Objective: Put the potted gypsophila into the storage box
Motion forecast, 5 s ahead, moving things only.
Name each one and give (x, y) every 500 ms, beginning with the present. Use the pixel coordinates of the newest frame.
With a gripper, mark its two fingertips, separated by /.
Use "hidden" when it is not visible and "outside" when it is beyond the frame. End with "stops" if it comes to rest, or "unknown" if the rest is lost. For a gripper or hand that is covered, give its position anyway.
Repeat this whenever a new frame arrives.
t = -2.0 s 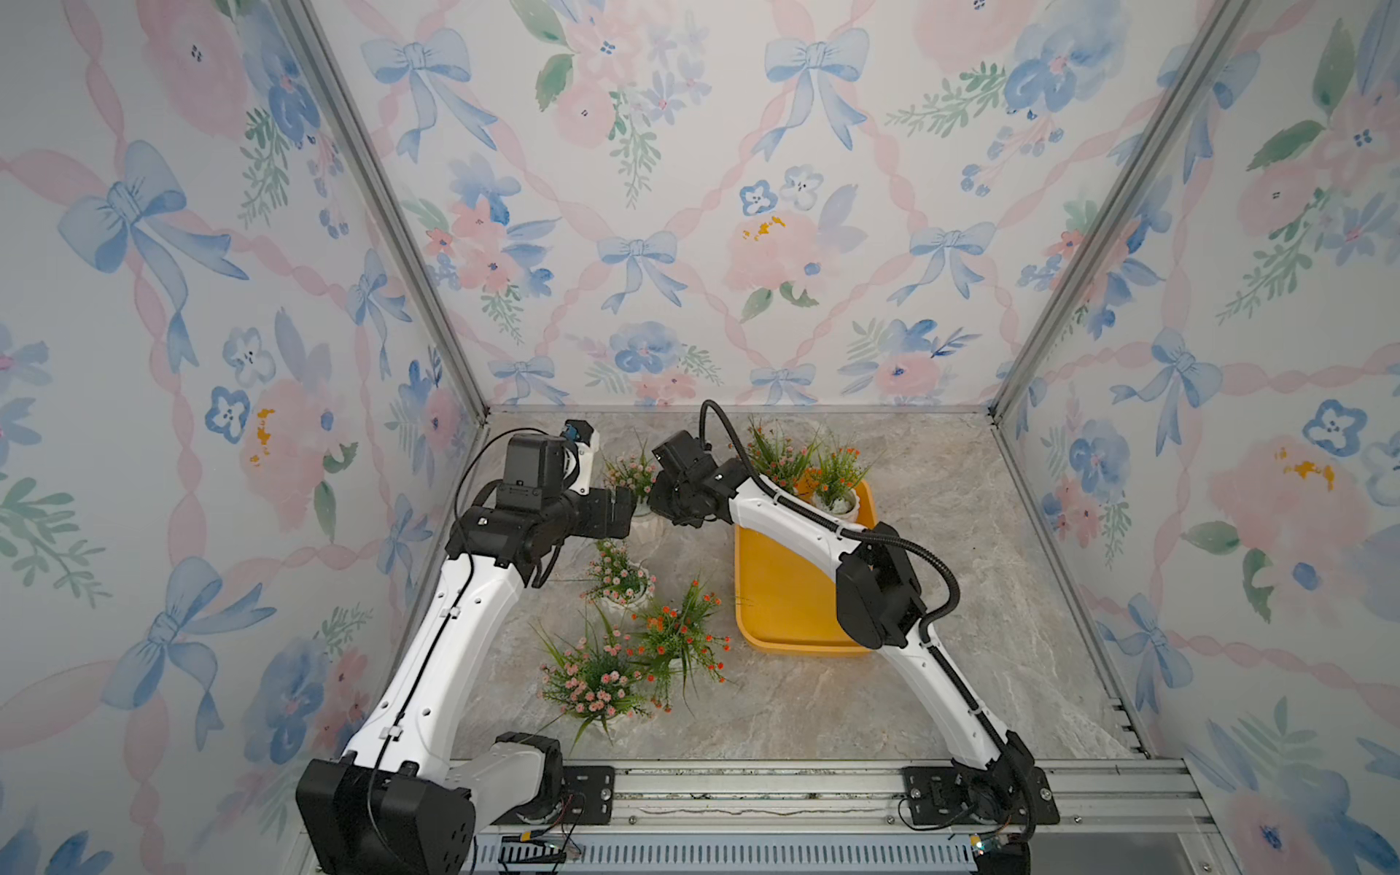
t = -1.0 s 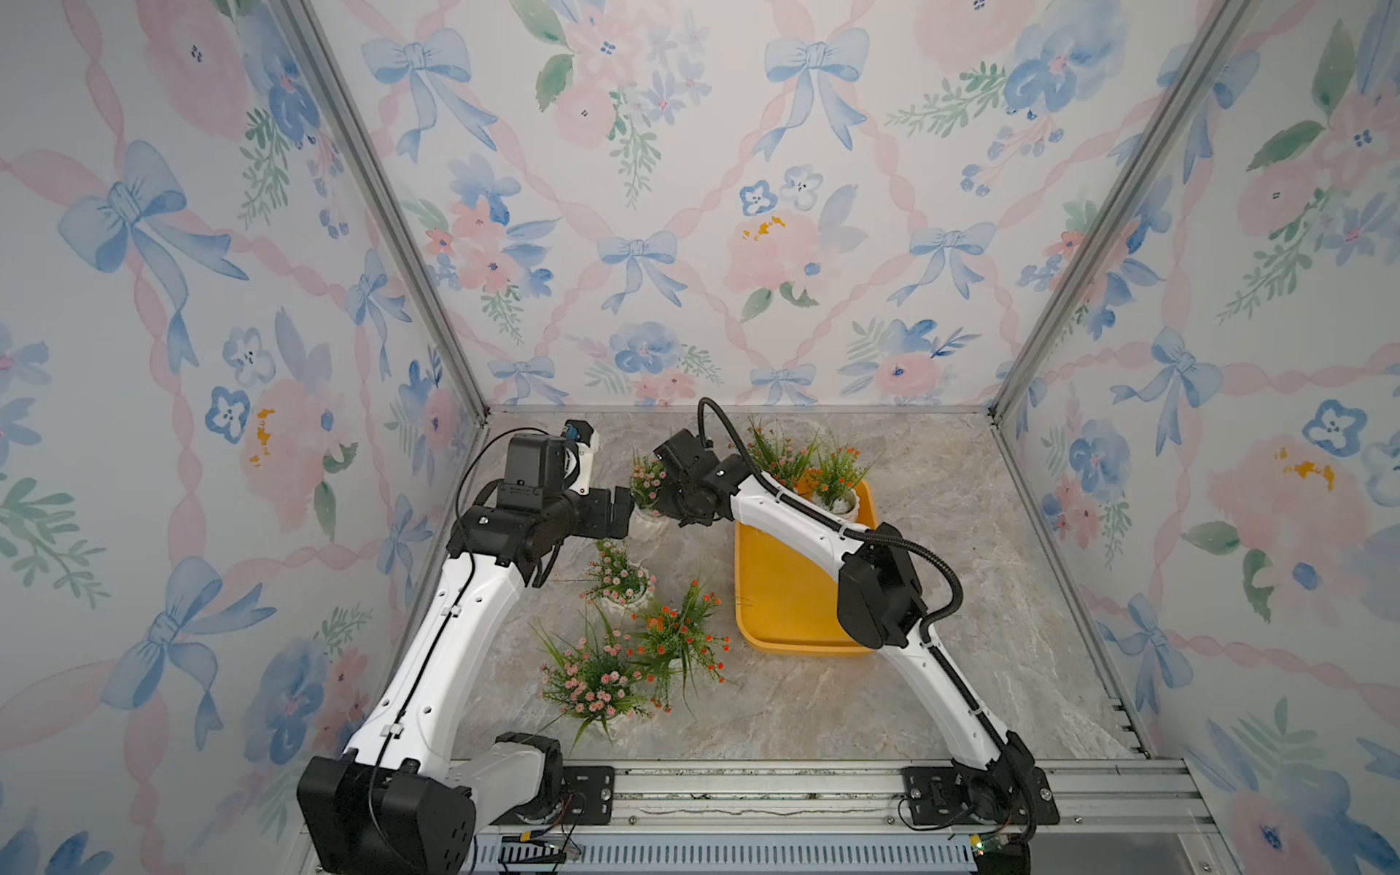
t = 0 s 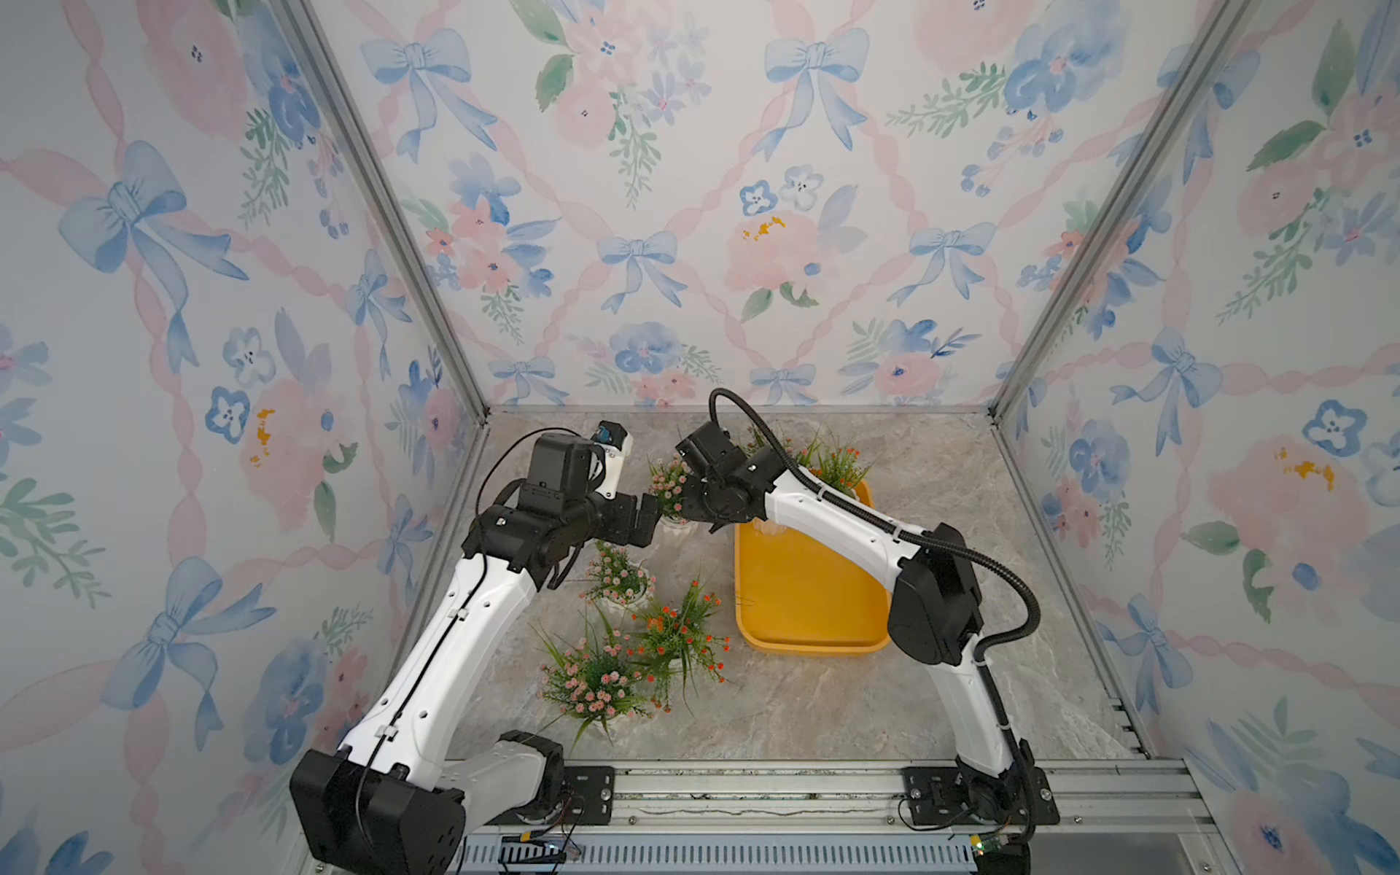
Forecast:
pale-flowered gypsophila in white pot: (678, 494) (713, 488) (781, 518) (832, 534) stops
robot's left gripper: (604, 495)/(660, 509) (649, 473)/(704, 497) (706, 473)/(755, 505) (748, 492)/(793, 528) (748, 493)/(794, 528) (746, 488)/(793, 523) (741, 494)/(788, 528) (735, 489)/(784, 521) (720, 493)/(774, 516) (655, 511)/(712, 529) (645, 572)/(697, 595)
robot's right gripper: (693, 506)/(699, 506) (724, 499)/(730, 500) (801, 532)/(807, 533) (860, 537)/(866, 539) (852, 544)/(858, 546) (857, 545)/(863, 547) (854, 538)/(873, 546) (859, 516)/(887, 530) (856, 520)/(883, 534) (801, 569)/(826, 576) (734, 634)/(759, 637)

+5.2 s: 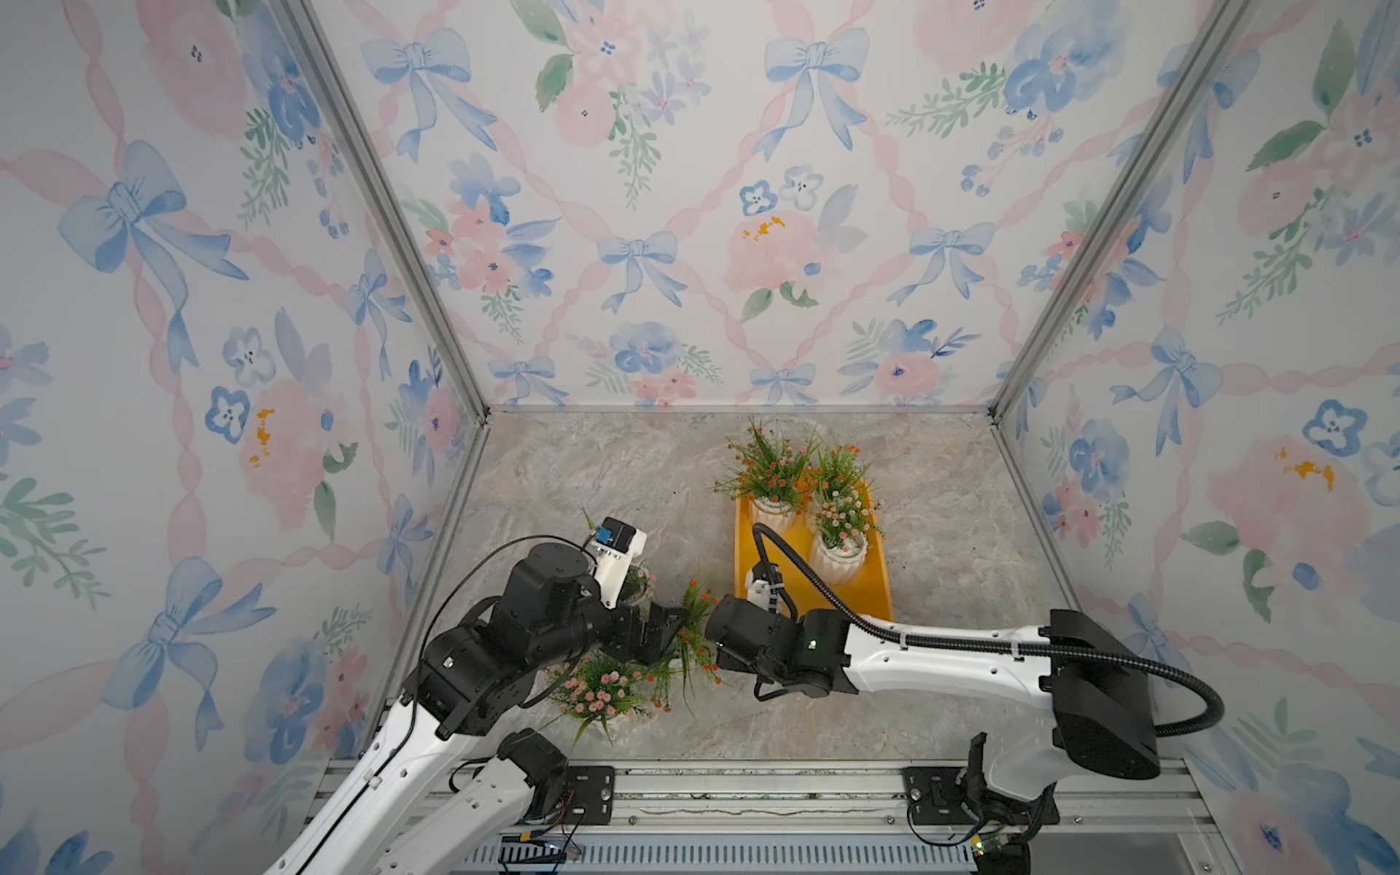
orange-flowered potted plant: (678, 637) (678, 637) (669, 642) (662, 646) (668, 651) (686, 655) (712, 635) (750, 605) (793, 593) (834, 593) (860, 593)
robot's left gripper: (636, 589)/(687, 613) (624, 597)/(676, 623) (618, 596)/(670, 622) (613, 595)/(666, 618) (607, 591)/(663, 611) (605, 596)/(661, 614) (625, 608)/(678, 630) (669, 568)/(720, 601) (722, 545)/(770, 583) (770, 548)/(815, 591) (791, 544)/(836, 585)
robot's right gripper: (718, 639)/(742, 643) (699, 647)/(721, 651) (687, 639)/(710, 642) (676, 647)/(696, 648) (687, 647)/(697, 648) (707, 647)/(713, 647) (722, 617)/(728, 617) (756, 590)/(762, 591) (805, 581)/(811, 583) (844, 582)/(850, 584) (870, 588)/(876, 590)

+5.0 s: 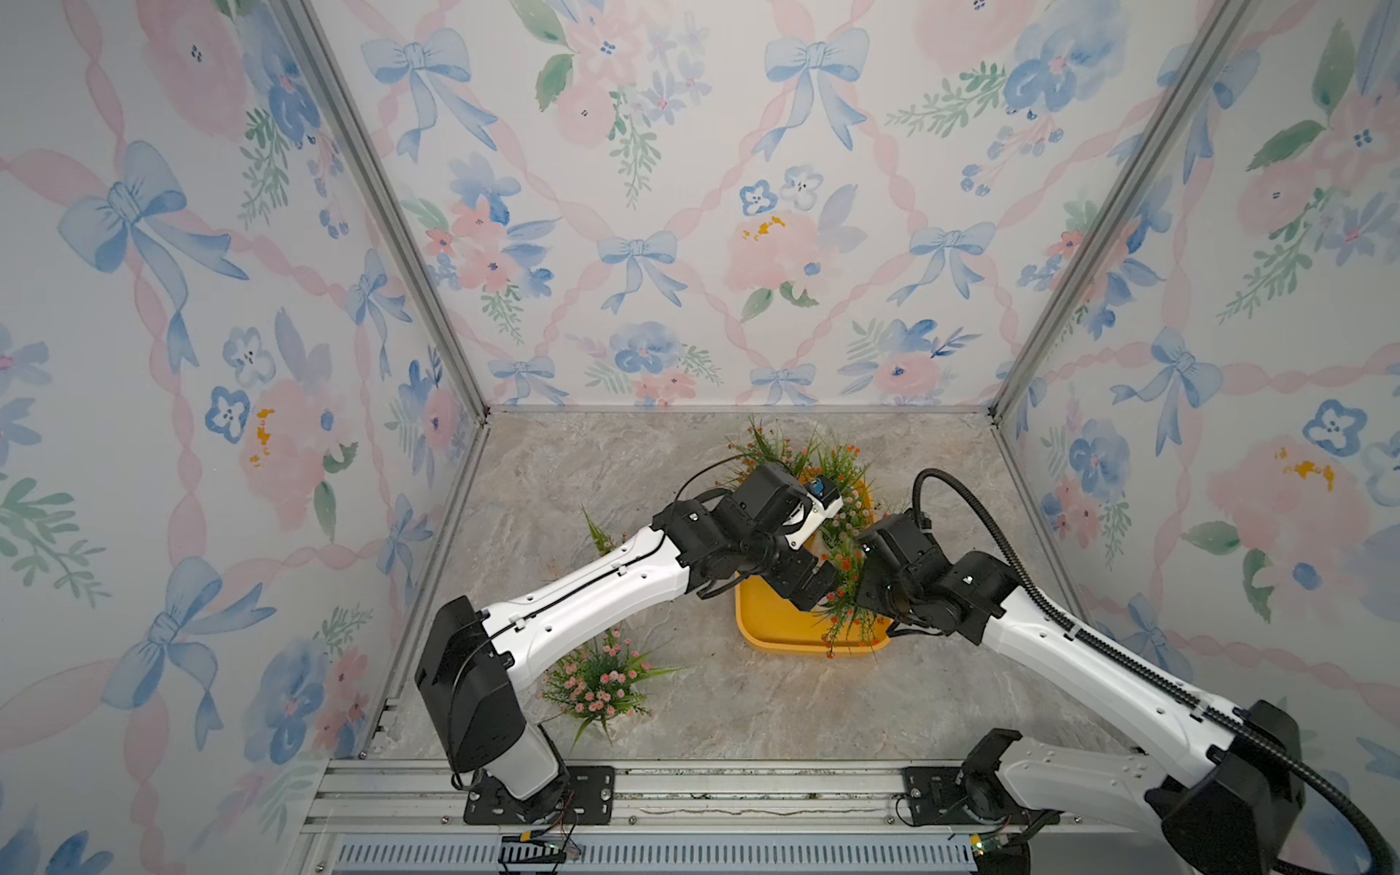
robot's left gripper: (791, 544)/(836, 585) (791, 542)/(837, 581) (780, 536)/(828, 574) (764, 533)/(813, 567) (776, 544)/(824, 580) (799, 560)/(844, 602) (750, 546)/(803, 585) (690, 573)/(745, 596) (677, 587)/(728, 601) (688, 571)/(727, 578) (669, 534)/(713, 532)
robot's right gripper: (870, 588)/(876, 590) (867, 593)/(873, 595) (874, 594)/(880, 596) (873, 602)/(881, 604) (870, 599)/(886, 604) (877, 583)/(914, 597) (872, 560)/(929, 581) (840, 554)/(903, 572) (865, 537)/(929, 558) (896, 510)/(954, 533) (884, 508)/(938, 531)

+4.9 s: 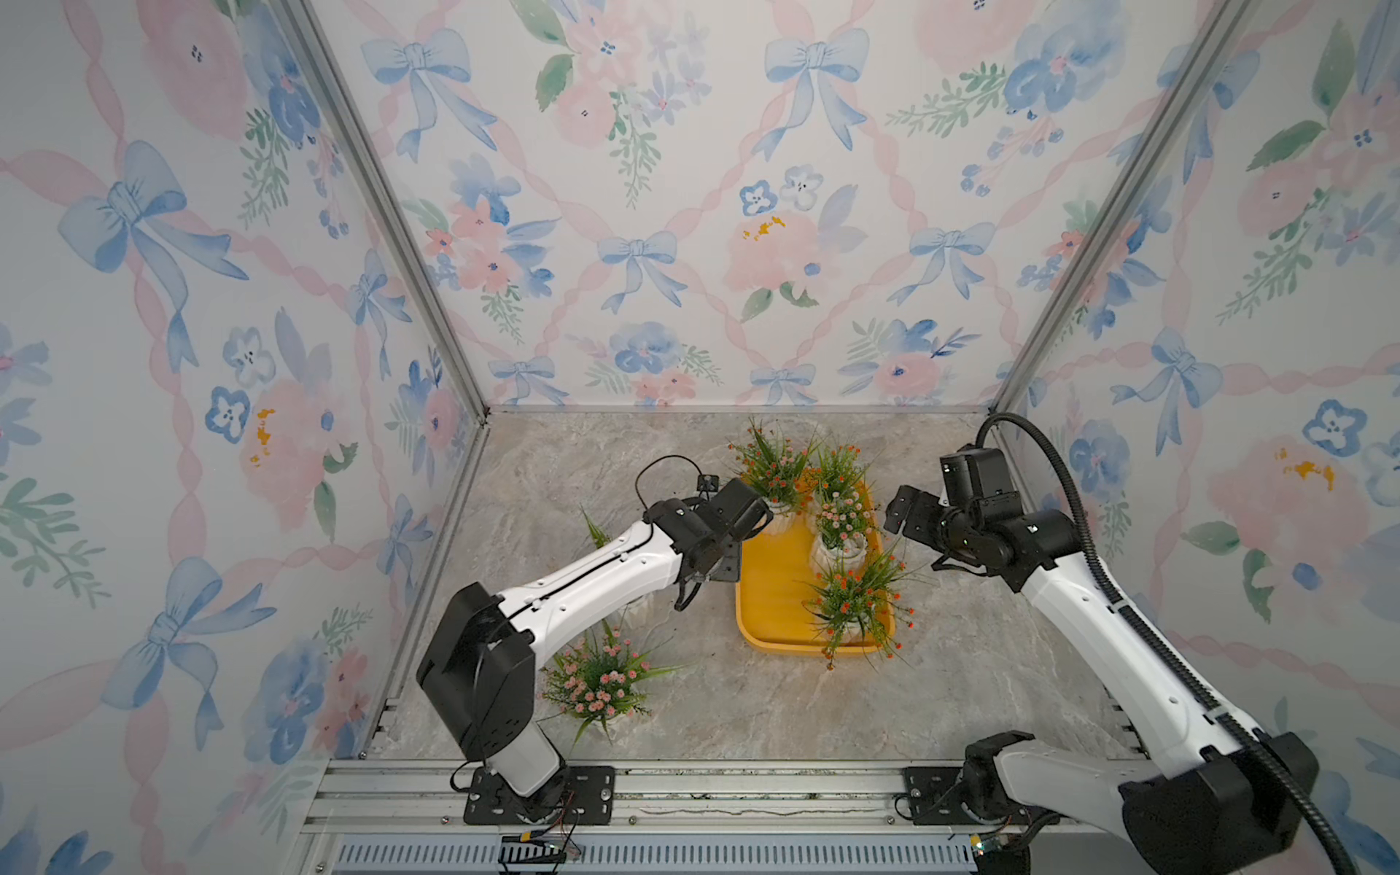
robot's left gripper: (684, 557)/(724, 560) (511, 535)/(559, 511) (512, 616)/(559, 592) (539, 616)/(584, 592) (553, 613)/(593, 588) (558, 606)/(595, 579) (559, 612)/(596, 587) (579, 597)/(616, 576) (586, 598)/(618, 581) (601, 587)/(609, 583) (601, 586)/(605, 583)
robot's right gripper: (889, 509)/(944, 532) (882, 507)/(935, 530) (785, 512)/(836, 508) (660, 595)/(699, 560) (600, 624)/(632, 574) (598, 651)/(625, 593) (606, 651)/(632, 594) (631, 629)/(661, 579) (643, 607)/(676, 562) (642, 605)/(676, 560) (631, 618)/(663, 572)

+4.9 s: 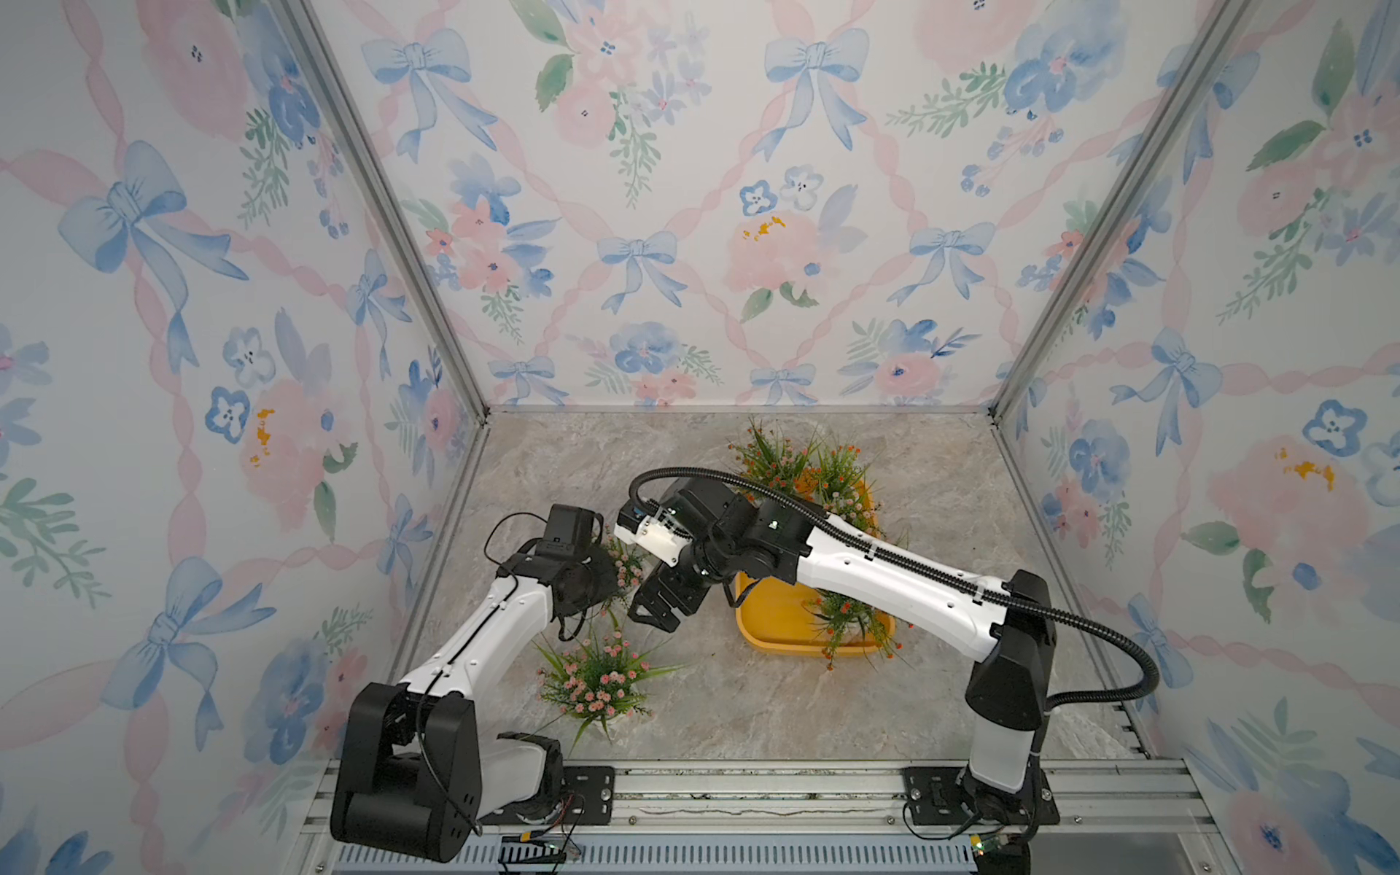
small pink gypsophila in white pot: (628, 575) (665, 553) (704, 529) (758, 516) (790, 521) (796, 529) (794, 534) stops
robot's left gripper: (601, 587)/(605, 584) (627, 556)/(632, 554) (684, 531)/(689, 530) (733, 515)/(738, 515) (763, 520)/(768, 521) (763, 525)/(767, 525) (757, 530)/(762, 530) (756, 532)/(761, 533) (748, 529)/(766, 531) (738, 513)/(777, 516) (667, 511)/(720, 506)
robot's right gripper: (631, 617)/(663, 571) (657, 607)/(692, 560) (717, 576)/(758, 538) (758, 566)/(805, 533) (797, 553)/(847, 528) (794, 558)/(842, 529) (789, 563)/(835, 534) (786, 576)/(833, 544) (787, 576)/(833, 544) (784, 574)/(830, 542) (744, 570)/(788, 535)

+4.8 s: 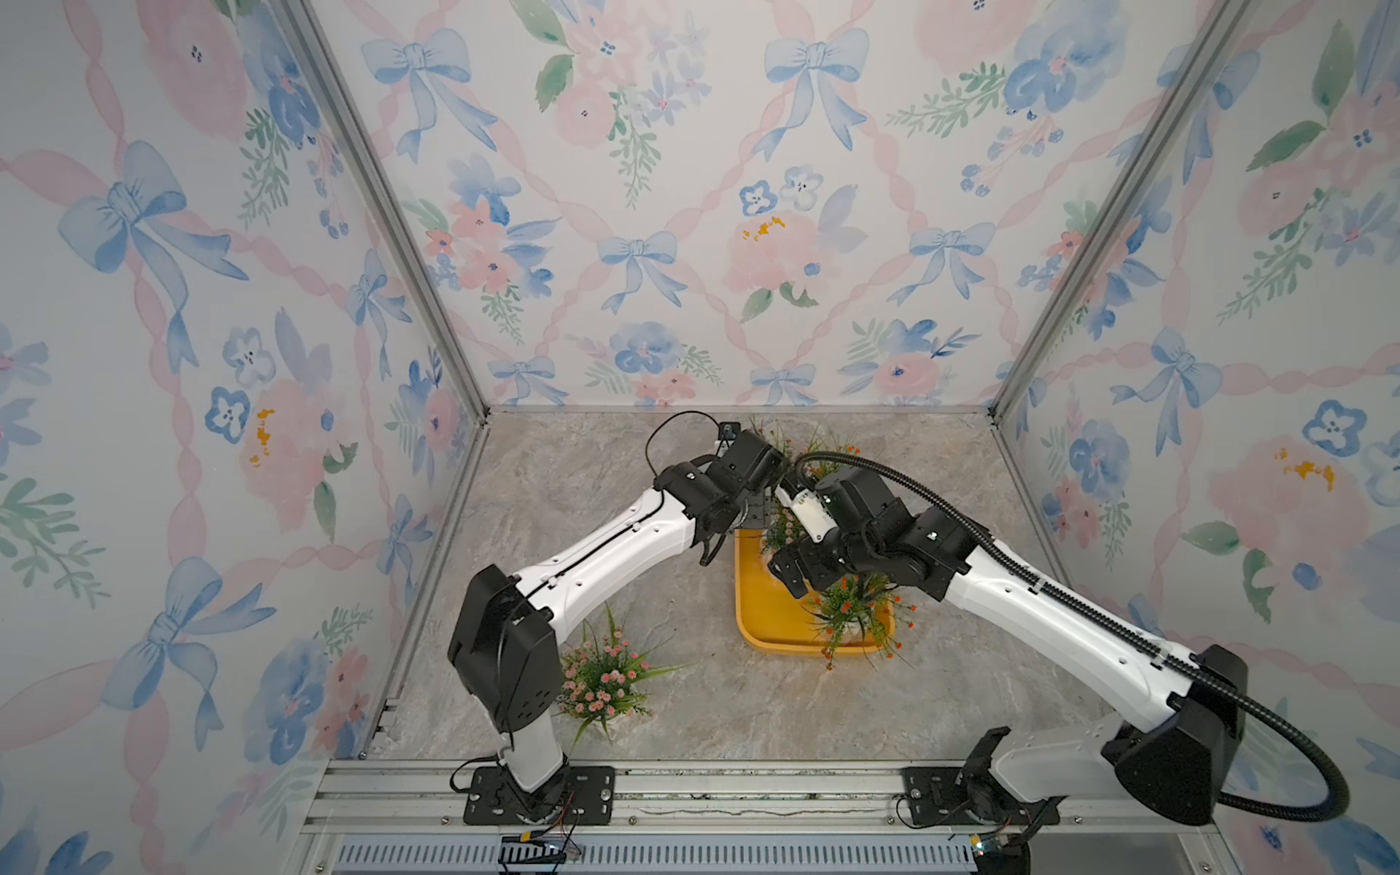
bushy pink-flowered potted plant: (597, 682) (597, 682) (597, 682) (597, 682) (597, 682) (601, 682) (603, 682) (621, 678) (635, 667) stops
robot's left gripper: (711, 501)/(758, 502) (584, 536)/(644, 512) (563, 582)/(620, 555) (556, 642)/(610, 612) (544, 663)/(603, 634) (520, 675)/(582, 641) (567, 682)/(620, 646) (599, 653)/(650, 621) (627, 617)/(681, 596) (556, 606)/(613, 577) (535, 673)/(593, 650)
robot's right gripper: (769, 568)/(814, 536) (706, 574)/(749, 538) (679, 594)/(729, 564) (682, 599)/(735, 574) (676, 597)/(730, 570) (685, 581)/(738, 556) (694, 577)/(746, 553) (721, 573)/(775, 551) stops

